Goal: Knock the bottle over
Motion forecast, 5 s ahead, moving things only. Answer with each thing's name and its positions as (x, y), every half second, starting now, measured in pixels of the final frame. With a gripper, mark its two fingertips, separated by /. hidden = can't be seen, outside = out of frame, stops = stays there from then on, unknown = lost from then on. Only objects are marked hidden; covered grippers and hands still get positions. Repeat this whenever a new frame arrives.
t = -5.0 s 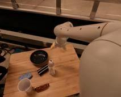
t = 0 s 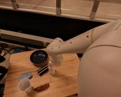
robot's right gripper: (56, 65)/(59, 65) (56, 66)/(59, 66) (56, 67)/(59, 67) (55, 67)/(58, 67) (56, 68)/(59, 67) (56, 67)/(59, 67) (54, 65)/(57, 64) (54, 66)/(56, 65) (54, 67)/(57, 67) (54, 69)/(57, 69) (55, 70)/(57, 69)

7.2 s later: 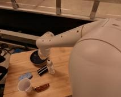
small clear plastic bottle: (51, 67) (51, 67) (52, 67) (52, 67) (52, 67) stops
robot's right gripper: (42, 59)/(45, 58) (46, 61)/(49, 60) (49, 63)/(52, 62) (50, 63)/(53, 63) (51, 63)/(55, 63) (49, 59)/(60, 57) (52, 54)/(66, 52) (48, 55)/(61, 54) (46, 56)/(59, 57) (48, 57)/(57, 57) (50, 57)/(56, 57)

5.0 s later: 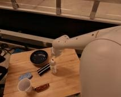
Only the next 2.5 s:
robot's right gripper: (50, 57)/(56, 57) (51, 57)/(54, 57) (52, 58)/(54, 58) (52, 58)/(55, 58) stops

